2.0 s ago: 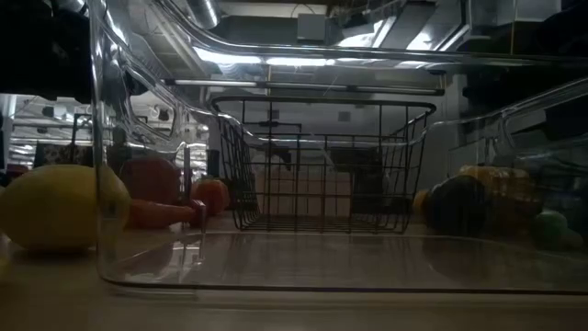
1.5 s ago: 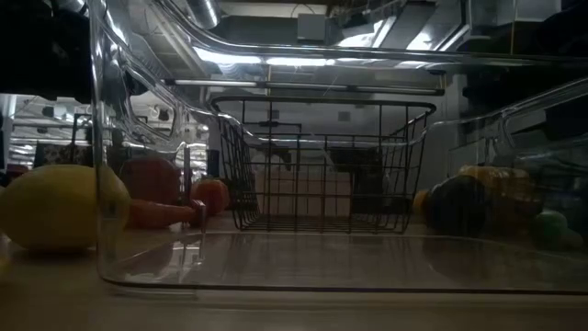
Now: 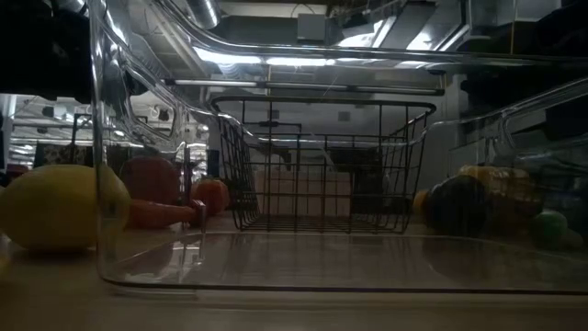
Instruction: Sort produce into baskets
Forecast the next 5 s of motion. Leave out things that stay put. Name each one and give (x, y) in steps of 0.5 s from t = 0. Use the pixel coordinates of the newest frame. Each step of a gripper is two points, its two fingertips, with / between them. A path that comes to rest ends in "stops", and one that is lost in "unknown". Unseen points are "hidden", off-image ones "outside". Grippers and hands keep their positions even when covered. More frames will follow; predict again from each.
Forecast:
yellow bell pepper: (496, 198) (496, 198) (496, 198) (496, 198) (496, 198) (496, 198) (496, 198) (496, 198) (495, 197) (493, 197) (490, 167)
robot's right gripper: (499, 62)/(463, 83) (499, 60)/(463, 82) (482, 51)/(459, 85) (483, 27)/(461, 63) (469, 44)/(451, 70) (478, 109)/(453, 122) (493, 152)/(462, 157) (506, 176)/(472, 174) (513, 193)/(477, 187) (509, 192)/(480, 187) (502, 153)/(473, 153)

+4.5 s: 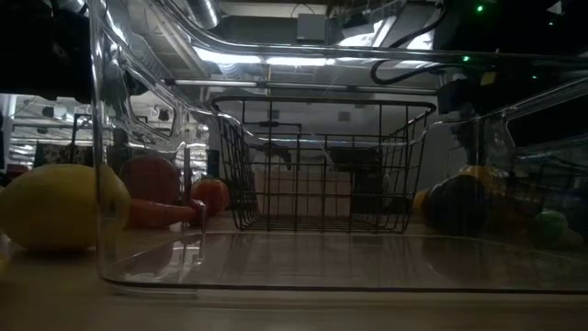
yellow bell pepper: (493, 197) (490, 167) (450, 92) (382, 55) (339, 110) (327, 152) (323, 158) (317, 174) (312, 189) stops
robot's right gripper: (509, 192)/(480, 187) (502, 153)/(473, 153) (457, 71)/(435, 76) (388, 51)/(375, 55) (337, 109)/(333, 110) (330, 146)/(325, 146) (327, 154)/(321, 155) (327, 176)/(320, 176) (326, 175)/(318, 175) (333, 142)/(324, 146) (370, 85)/(362, 89)

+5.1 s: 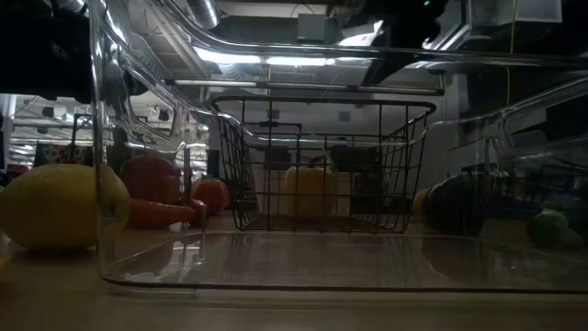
orange carrot: (134, 211) (134, 211) (134, 211) (134, 211) (134, 211) (134, 211) (134, 211) (134, 211) (133, 213) (131, 214) (128, 194)
robot's left gripper: (155, 82)/(155, 82) (155, 82)/(155, 82) (155, 81)/(155, 81) (162, 78)/(157, 65) (168, 62)/(160, 38) (187, 66)/(180, 42) (164, 93)/(141, 59) (105, 182)/(78, 165) (95, 218)/(69, 211) (91, 224)/(72, 220) (77, 217)/(55, 208)
robot's right gripper: (380, 74)/(371, 79) (427, 17)/(420, 40) (456, 18)/(450, 49) (459, 65)/(454, 89) stops

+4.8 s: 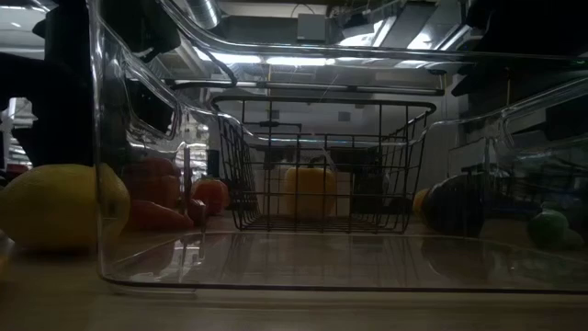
orange carrot: (130, 214) (125, 163) (119, 111) (114, 60) (243, 50) (329, 87) (323, 129) (321, 162) (321, 193) (321, 211) (321, 211)
robot's left gripper: (85, 223)/(69, 219) (77, 192)/(51, 180) (78, 138)/(50, 123) (117, 78)/(96, 58) (251, 61)/(244, 48) (325, 108)/(327, 100) (315, 149)/(315, 145) (307, 166)/(307, 164) (308, 166)/(309, 163) (308, 166)/(309, 163) (315, 151)/(317, 146)
robot's right gripper: (461, 67)/(456, 91) (461, 67)/(456, 91) (461, 67)/(456, 91) (461, 67)/(456, 91) (461, 67)/(456, 91) (461, 67)/(456, 91) (461, 67)/(456, 91) (461, 67)/(456, 91) (461, 67)/(456, 91) (461, 67)/(456, 91) (445, 97)/(448, 108)

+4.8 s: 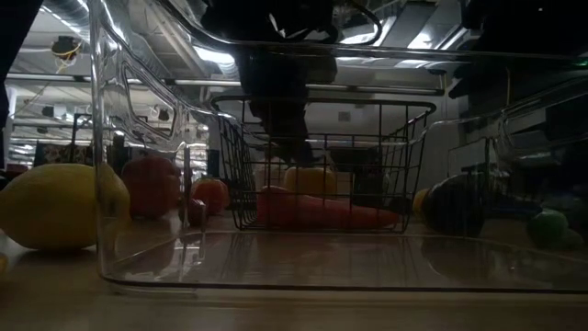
small orange fruit: (429, 203) (429, 203) (429, 203) (429, 203) (429, 203) (433, 203) (431, 195) (386, 149) (349, 121) (342, 157) (341, 178)
robot's left gripper: (308, 165)/(310, 161) (320, 133)/(322, 127) (322, 130)/(324, 124) (322, 130)/(324, 124) (322, 130)/(324, 124) (322, 131)/(324, 124) (322, 116)/(325, 108) (316, 109)/(318, 101) (314, 91)/(316, 81) stops
robot's right gripper: (454, 75)/(452, 95) (440, 129)/(444, 127) (444, 170)/(448, 167) (435, 186)/(438, 184) (443, 213)/(444, 209) (442, 213)/(443, 210) (435, 199)/(437, 198) (375, 135)/(380, 136) (337, 120)/(345, 123) (325, 156)/(334, 158) (320, 158)/(329, 160)

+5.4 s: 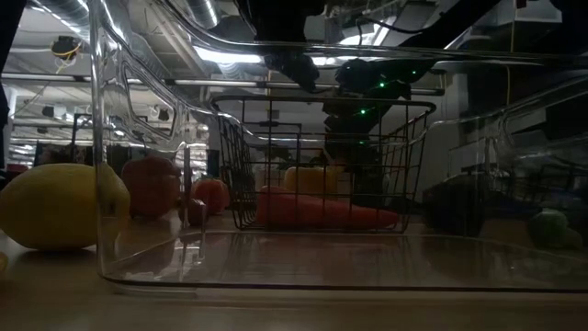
small orange fruit: (341, 178) (340, 200) stops
robot's left gripper: (314, 88)/(316, 78) (313, 88)/(316, 78) (287, 80)/(289, 69) (248, 94)/(249, 84) (200, 103)/(209, 94) (169, 105)/(184, 96) (157, 129)/(169, 128) (151, 158)/(164, 158) (148, 177)/(162, 177) (156, 187)/(170, 186) (156, 186)/(168, 186)

